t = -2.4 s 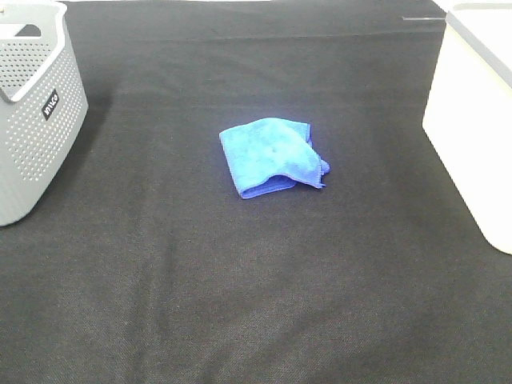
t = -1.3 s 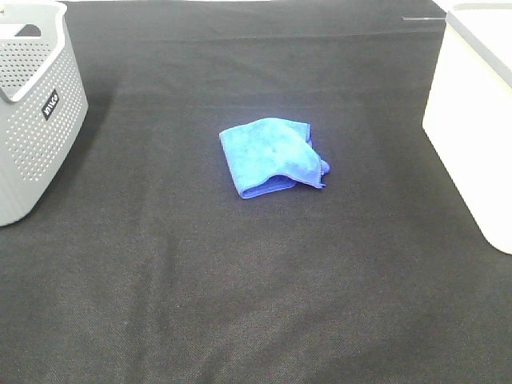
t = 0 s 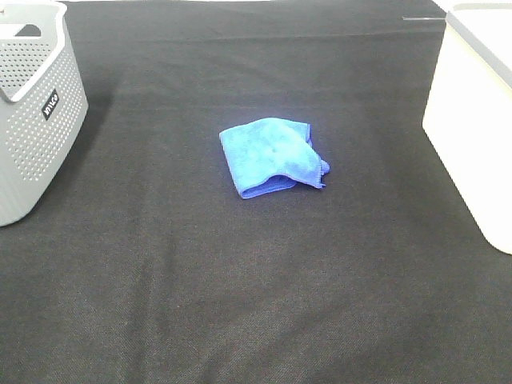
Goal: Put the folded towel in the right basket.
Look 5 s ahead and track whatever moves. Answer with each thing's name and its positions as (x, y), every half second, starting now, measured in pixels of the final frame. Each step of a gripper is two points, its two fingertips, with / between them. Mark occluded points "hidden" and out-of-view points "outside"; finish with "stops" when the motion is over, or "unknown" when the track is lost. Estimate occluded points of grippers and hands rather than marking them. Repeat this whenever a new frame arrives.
folded blue towel: (272, 157) (272, 157) (272, 157) (272, 157) (272, 157) (272, 157) (272, 157) (272, 157) (270, 157) (264, 158) (257, 159)
black robot gripper: outside outside outside outside outside (286, 56)/(352, 82) (289, 78)/(350, 103) (295, 112)/(348, 135) (294, 138)/(337, 158) (276, 144)/(300, 156) (257, 150)/(264, 154)

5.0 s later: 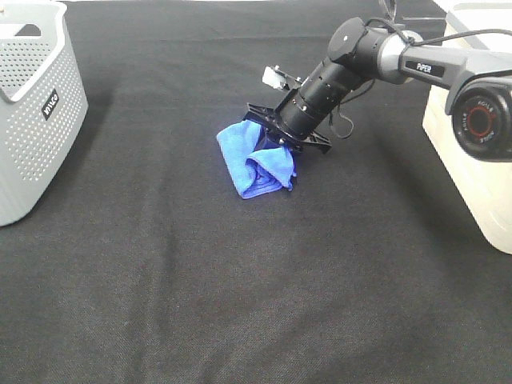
folded blue towel: (257, 159) (269, 104) (333, 10) hidden (508, 21) hidden hidden hidden hidden hidden hidden
black robot gripper: (257, 150)/(264, 154) (258, 100)/(265, 103) outside outside outside (500, 62)/(509, 66) outside outside outside outside outside

